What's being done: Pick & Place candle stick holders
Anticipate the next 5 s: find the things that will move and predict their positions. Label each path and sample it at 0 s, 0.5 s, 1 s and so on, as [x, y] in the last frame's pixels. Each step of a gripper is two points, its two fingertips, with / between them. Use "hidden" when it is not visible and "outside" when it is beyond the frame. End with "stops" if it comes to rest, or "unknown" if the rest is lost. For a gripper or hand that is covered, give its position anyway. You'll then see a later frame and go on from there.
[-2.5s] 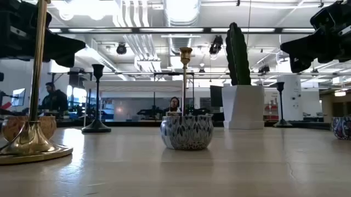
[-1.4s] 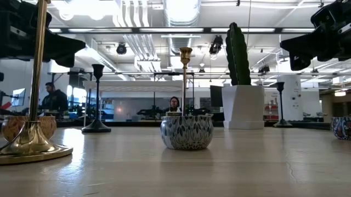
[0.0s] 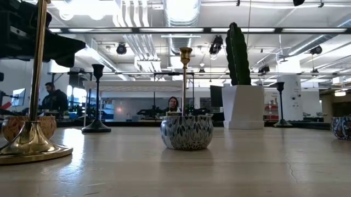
black candlestick holder: [97, 99] [97, 99] [97, 99] [97, 99] [97, 99] [97, 99] [97, 99] [101, 90] [107, 78] [110, 65] [108, 47]
robot's left gripper: [85, 54]/[84, 53] [85, 54]/[84, 53] [86, 44]/[85, 43] [88, 64]/[86, 62] [88, 98]/[83, 91] [88, 107]/[90, 104] [93, 102]/[97, 99] [98, 101]/[102, 99] [104, 96]/[104, 96] [118, 59]/[118, 59] [115, 18]/[115, 18]
robot's right gripper: outside [251, 3]/[251, 3] [250, 2]/[250, 2] [249, 5]/[249, 5] [249, 5]/[249, 6] [249, 7]/[249, 7] [249, 9]/[249, 9] [248, 6]/[248, 6] [248, 6]/[248, 7] [249, 8]/[249, 8] [249, 9]/[249, 9]

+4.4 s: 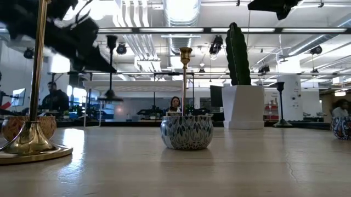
black candlestick holder: [111, 69] [108, 50] [106, 32] [107, 37] [113, 53] [113, 59] [109, 60] [109, 63] [108, 64] stops
robot's left gripper: [116, 70]/[116, 70] [116, 20]/[116, 20] [114, 20]/[114, 20] [114, 37]/[114, 36] [120, 56]/[120, 56] [114, 60]/[114, 60] [113, 63]/[113, 63] [111, 67]/[112, 67] [110, 69]/[111, 69] [110, 71]/[111, 70] [108, 70]/[108, 70]

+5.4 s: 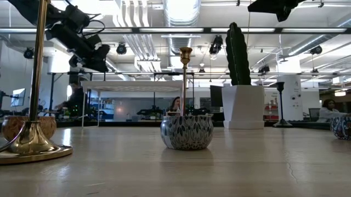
robot's left gripper: [104, 71]/[108, 71] [94, 71]/[102, 70] [95, 34]/[96, 23] [85, 30]/[80, 15] [90, 47]/[78, 40] [79, 61]/[69, 53] [79, 75]/[66, 69] [51, 91]/[40, 94] [37, 94]/[23, 89] [40, 93]/[28, 85] [35, 118]/[23, 114]

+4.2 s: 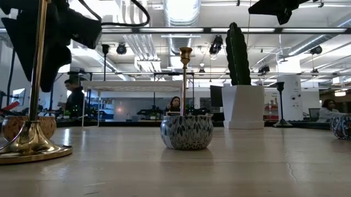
orange patterned glass bowl: [29, 129] [29, 129] [29, 129] [29, 129] [30, 129] [31, 129] [32, 129] [33, 129] [33, 129] [32, 129] [25, 112]
robot's left gripper: [46, 91]/[34, 81] [39, 101]/[27, 94] [40, 123]/[27, 118] [40, 126]/[20, 123] [48, 126]/[23, 122] [42, 137]/[14, 138] [54, 135]/[29, 134] [51, 135]/[26, 135] [51, 137]/[27, 137] [48, 138]/[29, 138] [37, 120]/[19, 118]
robot's right gripper: [249, 12]/[249, 12] [249, 11]/[249, 11] [249, 11]/[249, 11] [249, 12]/[249, 12] [268, 1]/[268, 1] [289, 7]/[289, 7] [291, 12]/[291, 12] [280, 26]/[280, 26] [276, 32]/[276, 32] stops

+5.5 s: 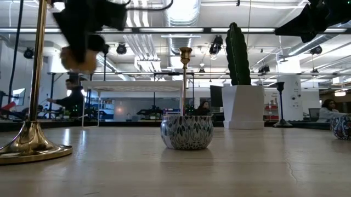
orange patterned glass bowl: [78, 60] [126, 47] [134, 57] [132, 65] [129, 73] [126, 77] [124, 78] [124, 81] stops
robot's left gripper: [91, 72]/[83, 62] [130, 54]/[133, 48] [137, 63]/[140, 61] [131, 76]/[134, 76] [130, 78]/[133, 77] [128, 83]/[130, 81] [127, 84]/[129, 81] [126, 89]/[128, 86] stops

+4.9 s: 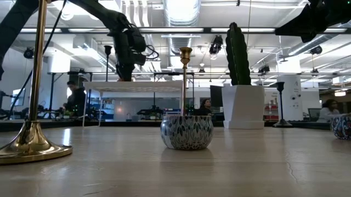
robot's left gripper: [127, 89]/[129, 88] [122, 88]/[126, 89] [122, 88]/[125, 88] [127, 79]/[131, 78] [145, 40]/[149, 39] outside [169, 14]/outside [170, 31]/[144, 2] [173, 46]/[138, 13] [181, 93]/[144, 79] [190, 123]/[155, 118]

